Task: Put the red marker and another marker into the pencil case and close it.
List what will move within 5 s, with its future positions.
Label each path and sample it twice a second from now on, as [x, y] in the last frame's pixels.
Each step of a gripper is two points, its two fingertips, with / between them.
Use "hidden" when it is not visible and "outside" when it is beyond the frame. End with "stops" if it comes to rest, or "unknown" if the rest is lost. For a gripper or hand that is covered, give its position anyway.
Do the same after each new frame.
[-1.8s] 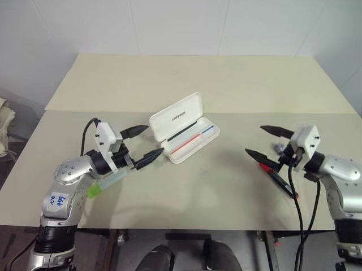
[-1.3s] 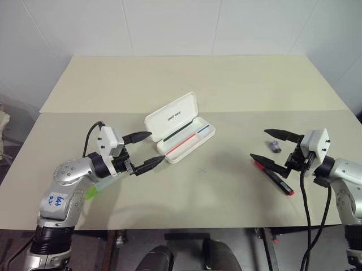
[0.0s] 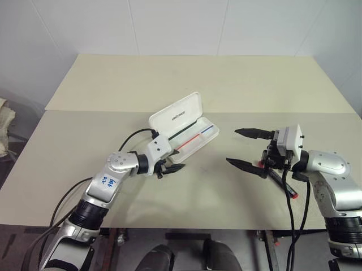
white pencil case: [184, 128] [189, 129] [194, 131] [205, 146] [213, 158] [214, 156] [214, 156] [214, 156] stops
left gripper: [179, 152]/[186, 165] [182, 156]/[186, 165] [184, 161]/[186, 166] [187, 173]/[188, 179] [189, 181]/[189, 189] [194, 177]/[196, 196] [200, 174]/[205, 193] [198, 166]/[203, 186] [183, 154]/[186, 178] [167, 145]/[169, 172] [158, 142]/[161, 168]
right gripper: [235, 131]/[226, 159] [233, 127]/[224, 156] [232, 123]/[223, 152] [232, 123]/[223, 152] [234, 123]/[224, 152] [234, 122]/[224, 150] [232, 120]/[223, 150] [240, 125]/[229, 153] [259, 138]/[247, 161] [274, 151]/[262, 169] [277, 163]/[264, 178]

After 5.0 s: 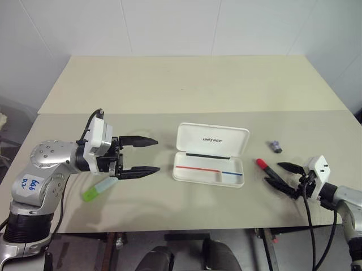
white pencil case: [212, 155] [208, 155] stops
red and black marker: [276, 177] [257, 168] [237, 158] [212, 160] [203, 161] stops
pale blue highlighter with green cap: [102, 187] [100, 189] [98, 190] [95, 191] [95, 192] [95, 192] [96, 191] [97, 190] [99, 189] [108, 186] [145, 176]
small purple eraser: [275, 147] hidden hidden hidden [266, 143] [266, 143] hidden hidden hidden hidden hidden
left gripper: [158, 142]/[161, 168] [152, 144]/[155, 169] [145, 146]/[149, 170] [142, 147]/[146, 170] [143, 146]/[148, 170] [128, 154]/[136, 175] [91, 173]/[105, 190] [81, 183]/[94, 196] [91, 184]/[101, 194] [105, 182]/[112, 190] [143, 171]/[147, 182]
right gripper: [277, 163]/[264, 178] [255, 158]/[247, 169] [234, 152]/[231, 161] [209, 152]/[207, 164] [199, 147]/[198, 169] [198, 141]/[199, 169] [216, 137]/[218, 168] [224, 139]/[228, 171] [223, 140]/[228, 173] [224, 143]/[229, 175] [230, 147]/[232, 178]

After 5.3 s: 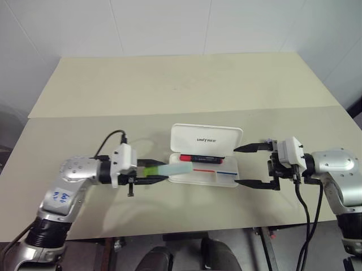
pale blue highlighter with green cap: [168, 170] [182, 174] [192, 174] [192, 174] [192, 174] [189, 174] [186, 174] [187, 174] stops
small purple eraser: [270, 145] [270, 145] [271, 146] [271, 146] [271, 146] [266, 143] [261, 142] [257, 146] [251, 162] [227, 175] [224, 177]
left gripper: [166, 164]/[169, 177] [180, 168]/[182, 180] [190, 168]/[192, 179] [192, 161]/[194, 183] [190, 156]/[190, 184] [178, 139]/[181, 169] [169, 126]/[174, 157] [170, 131]/[175, 161] [175, 143]/[179, 173] [180, 148]/[182, 178] [178, 147]/[181, 177]
right gripper: [234, 150]/[234, 181] [242, 151]/[240, 182] [247, 151]/[243, 182] [251, 144]/[242, 172] [261, 136]/[245, 156] [263, 138]/[250, 150] [263, 140]/[253, 144] [257, 144]/[251, 146] [250, 159]/[247, 166] [226, 171]/[224, 180] [222, 166]/[220, 181]

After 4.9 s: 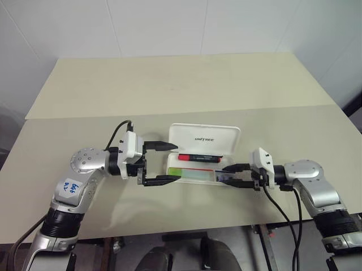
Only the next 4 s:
white pencil case: [204, 154] [204, 154] [204, 154] [204, 154] [205, 159] [207, 164] [208, 169] stops
left gripper: [178, 147]/[181, 177] [176, 146]/[179, 175] [155, 143]/[159, 160] [149, 132]/[150, 134] [167, 143]/[168, 145] [185, 154]/[185, 157] [201, 165]/[201, 167] [200, 167]/[200, 169] [187, 138]/[187, 141]
right gripper: [222, 169]/[220, 181] [224, 151]/[222, 178] [252, 140]/[246, 166] [253, 135]/[246, 161] [252, 136]/[246, 161] [251, 137]/[245, 161] [252, 142]/[247, 167] [251, 143]/[246, 169] [243, 141]/[238, 165]

